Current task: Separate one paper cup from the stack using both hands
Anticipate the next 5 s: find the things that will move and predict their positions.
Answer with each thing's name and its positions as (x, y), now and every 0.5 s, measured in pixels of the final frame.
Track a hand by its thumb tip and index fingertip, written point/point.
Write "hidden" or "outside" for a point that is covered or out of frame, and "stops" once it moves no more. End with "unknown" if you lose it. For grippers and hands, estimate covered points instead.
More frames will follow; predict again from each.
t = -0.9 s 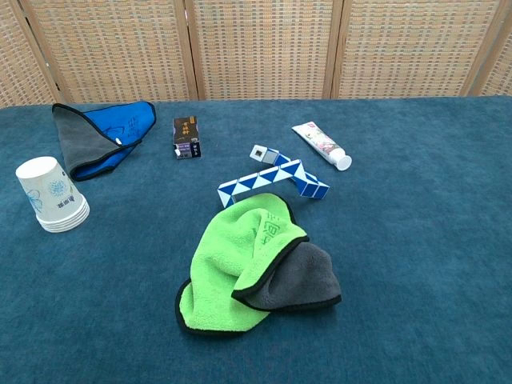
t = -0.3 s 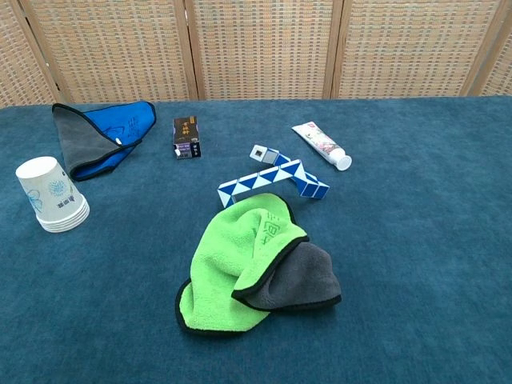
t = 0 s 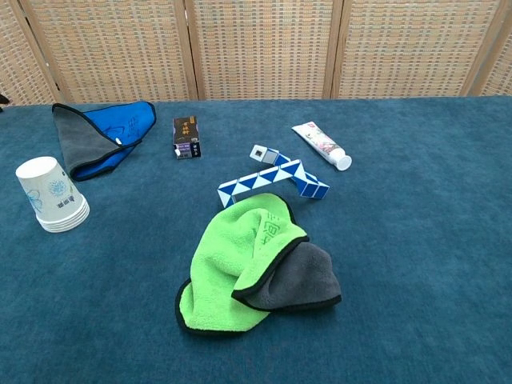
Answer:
white paper cup with blue flower print: (50, 190) (49, 190) (46, 186) (84, 125) (146, 64) (233, 65) (286, 67) (307, 70) (313, 72) (313, 75) (311, 77)
paper cup stack with green leaf print: (54, 198) (54, 197) (51, 194) (96, 134) (163, 72) (250, 71) (302, 71) (324, 74) (330, 76) (329, 78) (327, 80)
left robot hand: (0, 174)/(10, 102) (29, 194)/(60, 140) (35, 194)/(53, 155) (68, 133)/(84, 92) (126, 66)/(137, 30) (214, 62)/(221, 35) (268, 60)/(272, 40) (291, 63)/(293, 42) (297, 66)/(298, 45) (296, 68)/(297, 48) (295, 71)/(296, 51)
right robot hand: outside outside outside outside outside outside (464, 71)/(438, 5) (422, 81)/(395, 20) (378, 85)/(356, 36) (362, 72)/(347, 38) (357, 70)/(342, 43)

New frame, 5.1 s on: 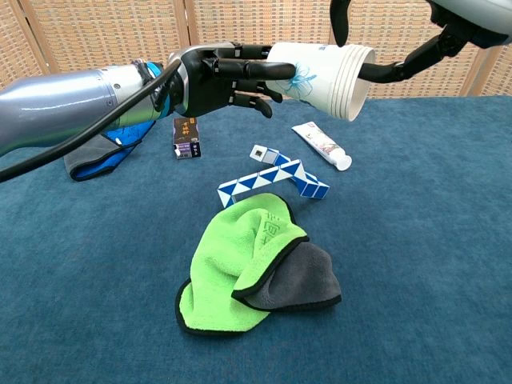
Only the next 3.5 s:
white paper cup with blue flower print: (310, 78) (309, 77) (306, 78) (278, 74) (171, 83) (82, 118) (66, 160) (91, 176)
paper cup stack with green leaf print: (326, 81) (325, 78) (322, 78) (352, 78) (413, 106) (446, 137) (451, 166) (456, 208)
left robot hand: (294, 71)/(295, 52) (293, 72)/(294, 54) (292, 73)/(291, 56) (262, 70)/(261, 56) (157, 83)/(160, 56) (70, 121)/(80, 86) (46, 160)/(64, 118) (40, 153)/(71, 80)
right robot hand: (356, 70)/(341, 45) (354, 66)/(343, 55) (352, 66)/(342, 57) (383, 58)/(373, 46) (439, 87)/(427, 81) (463, 123)/(452, 122) (461, 139)/(435, 131) (475, 121)/(387, 78)

